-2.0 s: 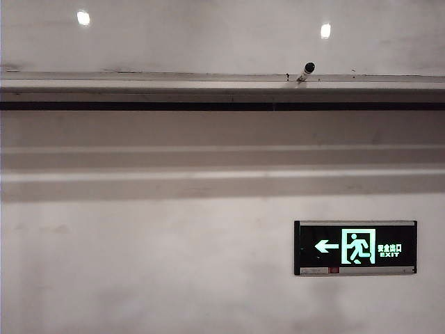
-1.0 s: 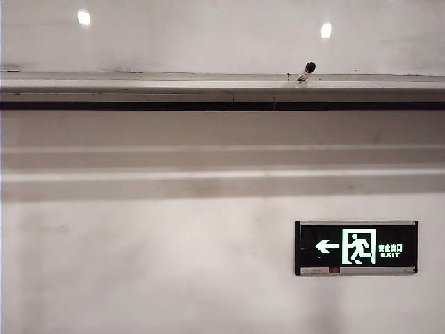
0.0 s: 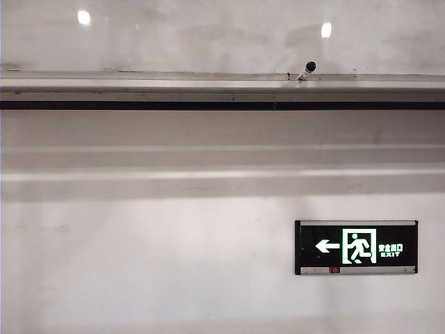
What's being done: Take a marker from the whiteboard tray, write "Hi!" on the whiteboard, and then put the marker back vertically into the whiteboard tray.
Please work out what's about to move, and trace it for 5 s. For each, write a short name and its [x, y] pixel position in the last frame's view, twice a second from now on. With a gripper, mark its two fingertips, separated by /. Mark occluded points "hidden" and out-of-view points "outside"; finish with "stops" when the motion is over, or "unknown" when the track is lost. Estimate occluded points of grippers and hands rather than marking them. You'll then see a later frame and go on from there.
black and white marker: [306, 72] [306, 72] [306, 72] [306, 72] [306, 72] [306, 72] [306, 72] [306, 72] hidden [319, 45] hidden
robot's right gripper: outside [301, 0]/[335, 9] [297, 39]/[335, 46] [290, 61]/[327, 67] [292, 51]/[328, 57] [294, 61]/[330, 65] [292, 67]/[328, 72] [297, 74]/[322, 77] [307, 76]/[313, 77] [319, 47]/[325, 47] outside

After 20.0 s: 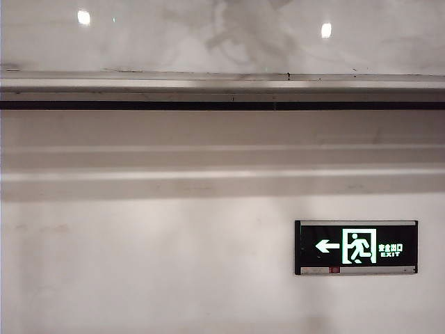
robot's right gripper: outside outside outside outside outside outside outside outside outside outside [294, 23]/[301, 23]

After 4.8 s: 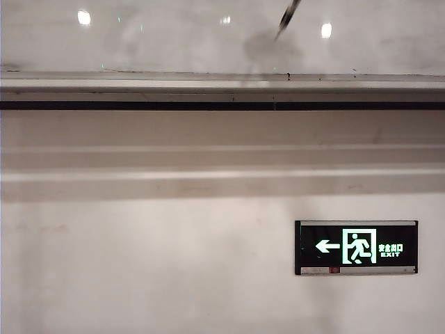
black and white marker: [291, 11] [302, 35] [304, 54] [302, 68] [299, 72] stops
robot's right gripper: outside [303, 34]/[310, 34] [308, 53]/[314, 53] [303, 64]/[309, 65] [300, 73]/[306, 74] [296, 75]/[302, 76] [289, 77]/[302, 79] [285, 72]/[300, 74] [280, 41]/[297, 45] outside outside

